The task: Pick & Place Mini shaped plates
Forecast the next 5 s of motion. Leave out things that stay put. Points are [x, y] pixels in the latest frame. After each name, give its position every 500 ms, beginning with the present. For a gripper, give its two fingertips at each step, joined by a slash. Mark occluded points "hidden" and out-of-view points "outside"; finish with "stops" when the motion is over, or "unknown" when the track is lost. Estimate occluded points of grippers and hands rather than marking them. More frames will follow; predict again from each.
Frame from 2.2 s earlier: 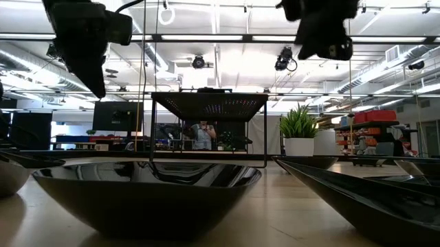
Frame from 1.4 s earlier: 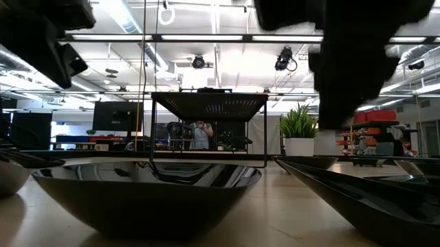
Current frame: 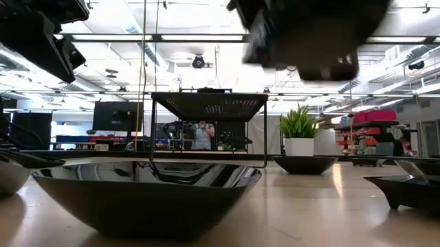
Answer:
black teardrop-shaped plate: [323, 33] [240, 31] [234, 68] [234, 90] hidden hidden hidden hidden hidden hidden hidden
robot's left gripper: [70, 81]/[65, 77] [88, 79]/[85, 76] [120, 82]/[121, 79] [142, 76]/[145, 72] stops
robot's right gripper: [273, 75]/[273, 76] [231, 20]/[231, 20] [238, 70]/[238, 70] [233, 89]/[233, 89] [230, 93]/[232, 94] [243, 89]/[245, 93] [238, 102]/[238, 103] [243, 95]/[243, 95] [242, 106]/[242, 106] [243, 102]/[243, 102] [266, 73]/[266, 73]

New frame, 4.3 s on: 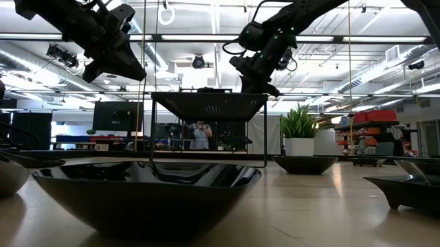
black mini bowl: [428, 171] [428, 171] [428, 171] [425, 167] [420, 156] [414, 146] [372, 120] [273, 70] [194, 31] stops
robot's left gripper: [143, 79]/[145, 76] [143, 79]/[145, 75] [142, 79]/[145, 76] [142, 79]/[144, 75] [143, 78]/[144, 75] [143, 78]/[145, 75] [157, 56]/[158, 51] [181, 13]/[182, 11] [184, 31]/[187, 22] [188, 31]/[190, 28] [188, 30]/[188, 30]
robot's right gripper: [239, 105]/[240, 105] [256, 79]/[256, 79] [297, 78]/[297, 78] outside outside outside [391, 77]/[391, 77] [262, 34]/[262, 34] [213, 27]/[213, 27] [213, 27]/[214, 27] [211, 10]/[218, 19]

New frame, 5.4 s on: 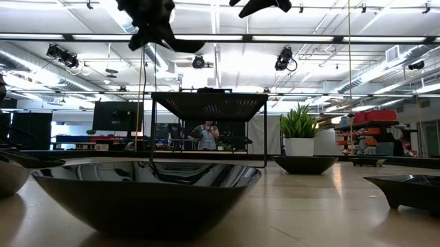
black mini bowl: [186, 45] [194, 86] hidden hidden hidden hidden hidden hidden hidden hidden hidden
robot's left gripper: [178, 51]/[178, 50] [186, 89]/[187, 89] [183, 97]/[185, 96] [177, 83]/[182, 79] [155, 61]/[159, 57] [121, 47]/[124, 43] [90, 60]/[93, 52] outside outside outside outside
robot's right gripper: [231, 6]/[240, 17] [232, 7]/[239, 16] [233, 10]/[240, 17] [233, 11]/[240, 18] [228, 18]/[235, 25] [212, 18]/[219, 25] [218, 22]/[225, 28] [243, 33]/[246, 37] [246, 32]/[247, 36] [246, 32]/[247, 36] [258, 32]/[258, 35]

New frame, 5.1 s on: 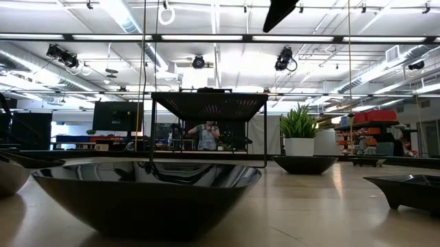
black square mini tray: hidden hidden [220, 69] [218, 77] [214, 90] stops
robot's left gripper: outside [117, 18]/[117, 18] [206, 59]/[206, 59] [204, 79]/[204, 79] [202, 84]/[205, 82] [200, 85]/[206, 81] [201, 64]/[205, 60] [167, 61]/[172, 57] [98, 79]/[98, 79] [77, 107]/[77, 106] [78, 110]/[79, 108]
robot's right gripper: [265, 31]/[265, 33] [289, 19]/[289, 23] [347, 19]/[346, 27] outside/[334, 7] outside outside outside/[325, 1] [323, 24]/[321, 31] [412, 73]/[399, 88] outside outside

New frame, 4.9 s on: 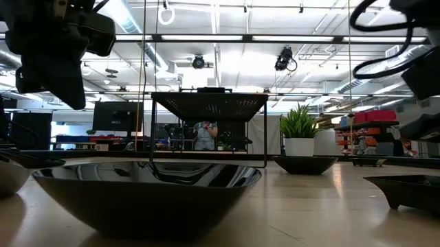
black teardrop-shaped plate: hidden hidden hidden [267, 28] [229, 76] [231, 91] hidden hidden hidden hidden hidden
robot's left gripper: [79, 109]/[79, 108] [86, 110]/[87, 109] [123, 97]/[124, 96] [153, 65]/[154, 64] [158, 64]/[158, 62] [163, 73]/[163, 72] stops
robot's right gripper: outside outside outside [258, 30]/[258, 30] [234, 82]/[234, 82] [236, 97]/[236, 97] [234, 95]/[235, 96] [226, 86]/[232, 92] [234, 104]/[235, 105] [229, 97]/[230, 97] [250, 73]/[250, 73]

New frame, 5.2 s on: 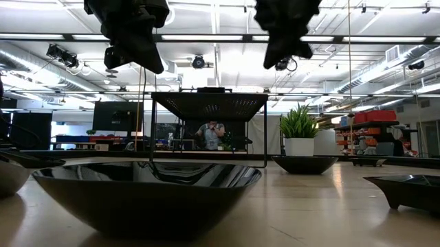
black mini bowl: [305, 165] [305, 165] [299, 162] [295, 162] [297, 163] [285, 146] [259, 104] [233, 61] [219, 44] [212, 44] [205, 43]
robot's left gripper: [160, 73]/[160, 72] [162, 72]/[162, 71] [156, 69]/[157, 68] [159, 69]/[160, 68] [160, 69]/[161, 68] [161, 69]/[161, 68] [212, 11]/[213, 9] [212, 36]/[218, 21] [215, 42]/[218, 36] [214, 43]/[215, 42] [208, 42]/[208, 42]
robot's right gripper: [263, 69]/[263, 69] [369, 108]/[372, 110] [331, 161]/[357, 175] [323, 160]/[334, 169] [315, 157]/[333, 169] [323, 159]/[324, 160] [284, 66]/[284, 66] [251, 53]/[251, 53] [246, 50]/[246, 50] [253, 46]/[260, 56] [268, 15]/[277, 33]

